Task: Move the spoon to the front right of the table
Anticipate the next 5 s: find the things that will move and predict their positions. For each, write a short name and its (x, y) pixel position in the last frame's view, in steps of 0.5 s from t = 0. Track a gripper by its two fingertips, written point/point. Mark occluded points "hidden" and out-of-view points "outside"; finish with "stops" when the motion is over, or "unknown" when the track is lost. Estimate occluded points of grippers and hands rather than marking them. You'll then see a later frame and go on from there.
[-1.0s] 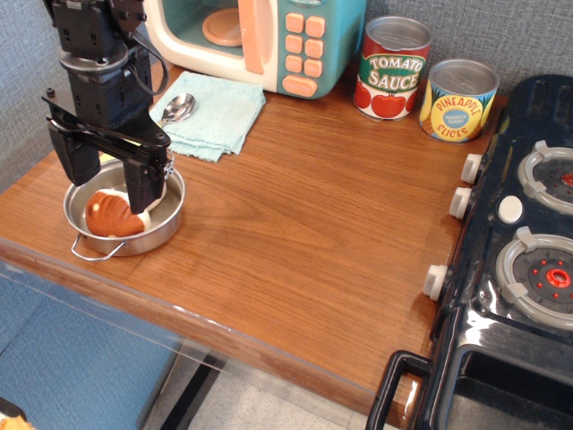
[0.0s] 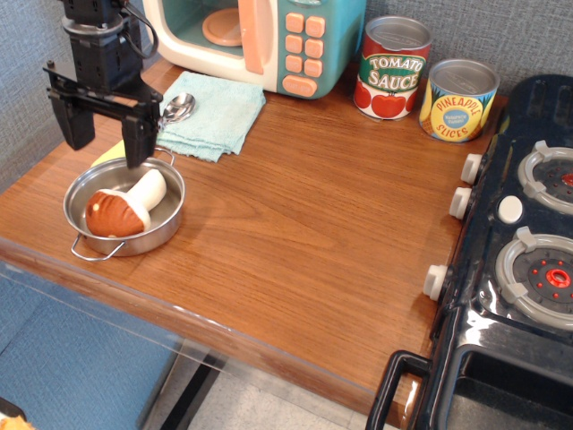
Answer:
spoon with yellow-green handle: (141, 133) (141, 133) (141, 133) (141, 133) (127, 122) (98, 97) (145, 111) (236, 179) (313, 248) (315, 251) (317, 254)
black robot gripper: (79, 146)/(136, 166) (87, 137)/(140, 157) (95, 134)/(146, 154) (103, 142)/(149, 158) (96, 137)/(134, 150) (73, 113)/(104, 123) (120, 131)/(151, 142) (210, 203)/(241, 213) (285, 271)/(319, 284) (278, 258)/(331, 277) (271, 244)/(343, 271)

